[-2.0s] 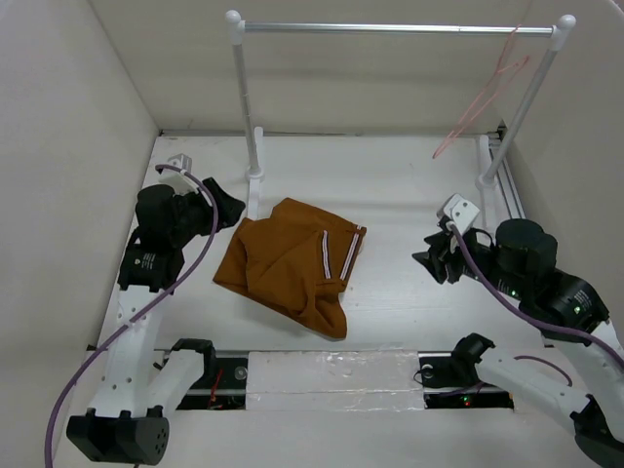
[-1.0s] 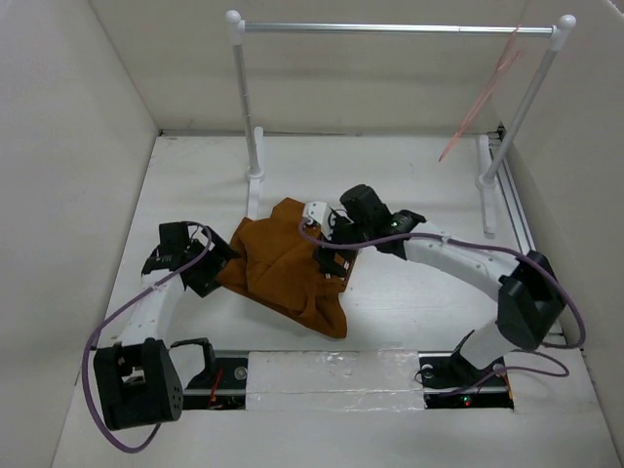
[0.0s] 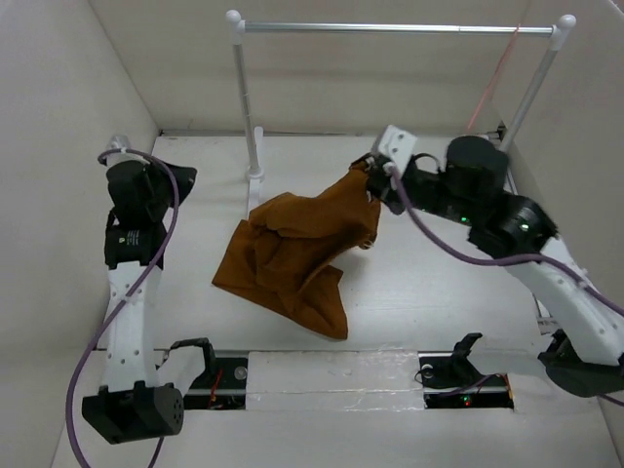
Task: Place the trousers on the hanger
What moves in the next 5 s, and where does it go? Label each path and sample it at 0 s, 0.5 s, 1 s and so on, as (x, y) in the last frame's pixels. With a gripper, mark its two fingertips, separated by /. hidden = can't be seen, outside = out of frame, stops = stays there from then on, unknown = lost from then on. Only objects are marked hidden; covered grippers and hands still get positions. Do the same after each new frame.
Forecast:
brown trousers: (300, 250) (349, 285) (363, 283) (361, 280) (356, 236) (320, 260) (319, 270) (318, 271) (317, 262) (308, 215) (354, 239)
robot's left gripper: (193, 172)/(195, 170) (245, 259)/(270, 245) (245, 271)/(277, 255) (257, 278)/(260, 277) (169, 129)/(171, 127) (193, 188)/(195, 186) (188, 219)/(191, 217) (197, 227)/(199, 225) (179, 194)/(181, 192) (92, 135)/(94, 131) (216, 169)/(230, 164)
robot's right gripper: (354, 177)/(354, 177) (447, 224)/(447, 224) (478, 226)/(478, 226) (466, 219)/(466, 219) (483, 160)/(483, 160) (428, 316)/(446, 301) (395, 254)/(409, 244) (370, 233)/(389, 227) (371, 214)/(371, 214) (433, 166)/(433, 166) (477, 220)/(477, 220)

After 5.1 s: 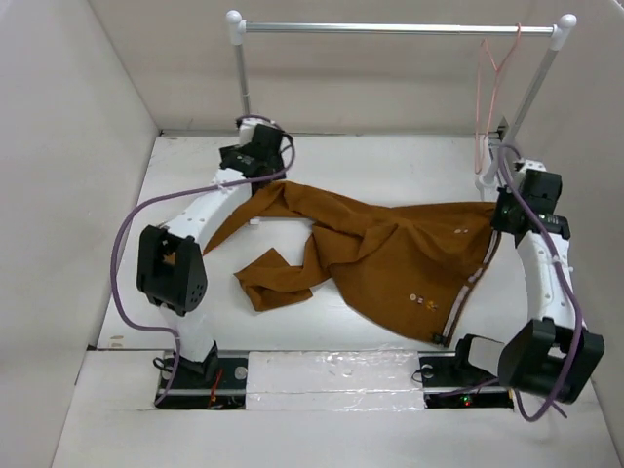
brown trousers: (372, 253) (381, 253) (380, 250) (374, 249) (362, 254) (357, 256) (354, 258) (354, 258) (354, 258) (354, 257) (342, 246)
robot's left gripper: (233, 178)/(267, 171) (226, 267)/(256, 246) (251, 275)/(257, 267) (203, 198)/(206, 195) (154, 256)/(157, 252) (150, 259)/(174, 234) (175, 219)/(191, 198) (177, 256)/(188, 236) (183, 250)/(184, 248) (152, 184)/(153, 182) (122, 139)/(123, 136)
robot's right gripper: (497, 219)/(497, 219) (440, 209)/(440, 209) (370, 282)/(382, 268) (392, 294)/(408, 284) (408, 275)/(424, 268) (410, 263)/(429, 253) (417, 248)/(417, 248) (409, 255)/(420, 249) (432, 247)/(450, 245) (448, 255)/(471, 261) (463, 247)/(463, 247)

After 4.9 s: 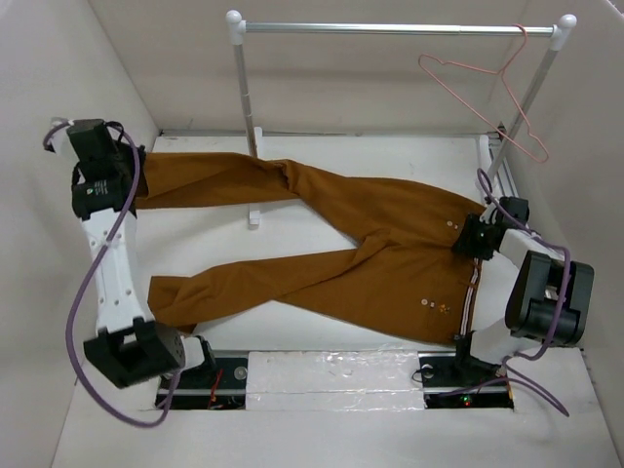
brown trousers: (345, 248) (341, 246) (354, 253) (359, 261) (357, 268) (355, 269) (354, 269) (351, 267) (344, 250) (353, 269) (368, 272)
robot's left gripper: (137, 152)/(138, 149) (112, 145)/(114, 142) (151, 163)/(152, 160) (128, 176)/(129, 167) (159, 227)/(165, 193) (168, 232)/(174, 206) (165, 227)/(169, 214) (173, 210)/(173, 208) (142, 135)/(143, 132) (146, 243)/(146, 241) (166, 195)/(166, 192)
robot's right gripper: (456, 248)/(466, 252) (495, 251)/(495, 251) (497, 248)/(497, 248) (489, 262)/(489, 262) (481, 263)/(481, 263) (460, 266)/(460, 266) (458, 269)/(458, 269) (456, 264)/(456, 264) (458, 254)/(458, 254) (475, 263)/(475, 263) (512, 274)/(515, 277)

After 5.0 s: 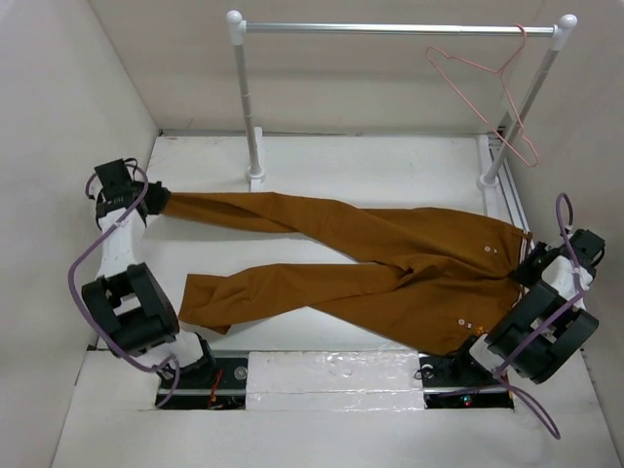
brown trousers: (369, 272) (367, 271) (367, 271) (367, 270) (370, 254) (371, 260) (364, 261) (360, 262) (359, 266) stops
robot's left gripper: (166, 194)/(166, 192) (174, 198)/(174, 195) (171, 198)/(172, 196) (166, 192)/(167, 189) (156, 172)/(157, 169) (159, 220)/(160, 218) (160, 233)/(169, 218) (181, 248)/(201, 226) (184, 221)/(185, 219) (157, 220)/(158, 218) (180, 214)/(205, 198)
robot's right gripper: (512, 274)/(515, 277) (423, 202)/(423, 202) (374, 190)/(383, 185) (373, 214)/(378, 210) (396, 173)/(396, 173) (398, 174)/(398, 174) (380, 178)/(395, 171) (366, 227)/(379, 218) (375, 233)/(375, 233) (376, 269)/(376, 269) (374, 256)/(374, 256)

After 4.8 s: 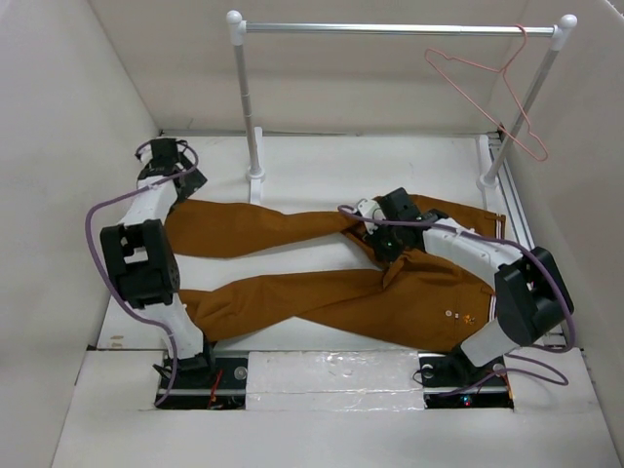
brown trousers: (357, 270) (357, 271) (357, 273) (357, 273) (358, 273) (355, 268) (351, 264) (349, 260) (348, 258) (354, 247) (358, 242)
pink wire hanger: (491, 92) (491, 92) (491, 92) (491, 93) (491, 93) (491, 92) (491, 92) (491, 92) (491, 93) (472, 89) (483, 90)
robot's left gripper: (174, 207)/(197, 187) (191, 202)/(196, 200) (161, 204)/(163, 203) (167, 219)/(190, 206) (179, 212)/(181, 211) (156, 169)/(158, 167) (236, 198)/(256, 191) (305, 242)/(322, 243) (284, 247)/(308, 249) (254, 235)/(281, 234) (228, 172)/(233, 170)
robot's right gripper: (377, 260)/(377, 260) (375, 257)/(375, 257) (387, 251)/(387, 251) (387, 251)/(387, 251) (389, 250)/(389, 250) (390, 264)/(399, 255) (461, 218)/(461, 218) (494, 248)/(512, 258) (484, 247)/(484, 247) (495, 185)/(513, 192) (368, 273)/(368, 273)

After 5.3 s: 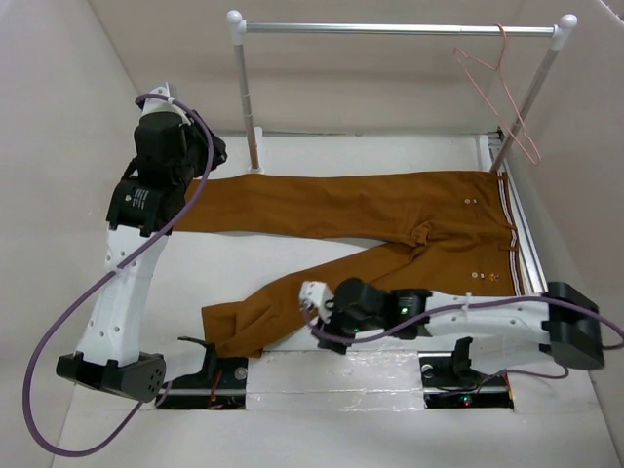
brown trousers: (359, 242) (359, 242) (362, 236) (366, 230) (364, 230) (362, 230) (360, 230) (357, 231) (355, 231) stops
pink wire hanger: (499, 93) (459, 90) (472, 91) (483, 93) (483, 94) (482, 95) (478, 94) stops
robot's left gripper: (209, 148)/(222, 142) (193, 138)/(214, 128) (184, 137)/(206, 128) (178, 136)/(201, 127) (154, 151)/(178, 139) (209, 208)/(221, 203) (236, 271)/(248, 251) (242, 260)/(243, 254) (184, 170)/(185, 167) (116, 201)/(117, 198) (147, 174)/(149, 171)
robot's right gripper: (318, 344)/(322, 326) (226, 350)/(225, 322) (238, 296)/(238, 296) (270, 203)/(270, 203) (258, 228)/(258, 228) (295, 205)/(302, 197) (318, 252)/(323, 241) (324, 283)/(328, 272) (347, 267)/(355, 254) (407, 263)/(407, 263) (461, 269)/(461, 269)

